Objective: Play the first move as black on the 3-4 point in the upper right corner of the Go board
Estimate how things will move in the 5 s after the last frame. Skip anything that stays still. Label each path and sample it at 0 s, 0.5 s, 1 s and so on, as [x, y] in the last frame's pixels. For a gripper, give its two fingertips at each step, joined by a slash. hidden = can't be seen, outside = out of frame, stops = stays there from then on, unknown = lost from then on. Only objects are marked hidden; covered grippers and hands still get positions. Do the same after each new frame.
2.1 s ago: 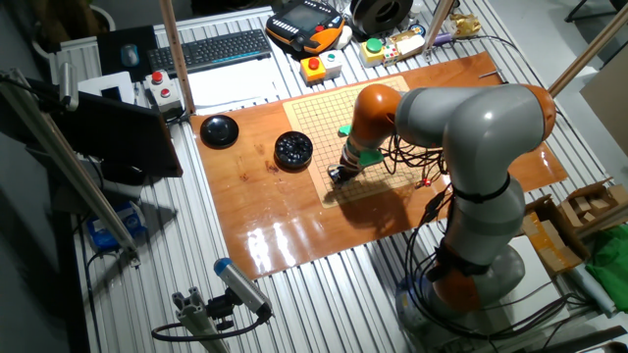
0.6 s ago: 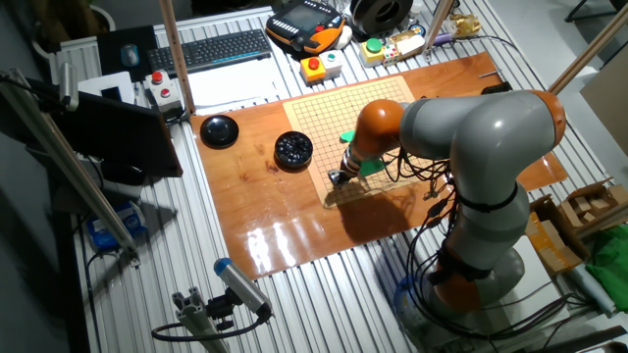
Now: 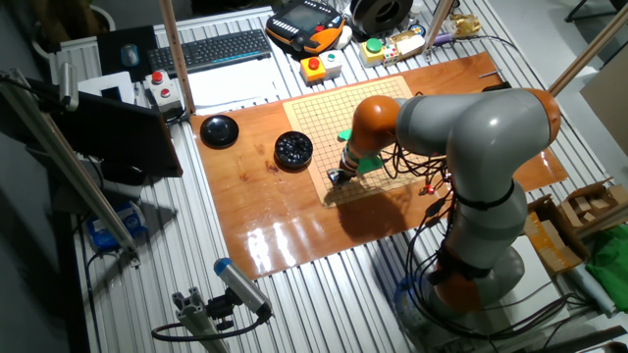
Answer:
gripper: [336, 183]/[339, 182] [336, 183]/[339, 182] [336, 183]/[340, 182] [335, 184]/[340, 182] [335, 183]/[341, 181] [337, 177]/[342, 175] [340, 167]/[340, 167] [340, 153]/[340, 153] [351, 141]/[351, 141] [364, 136]/[364, 136] [366, 135]/[366, 135]

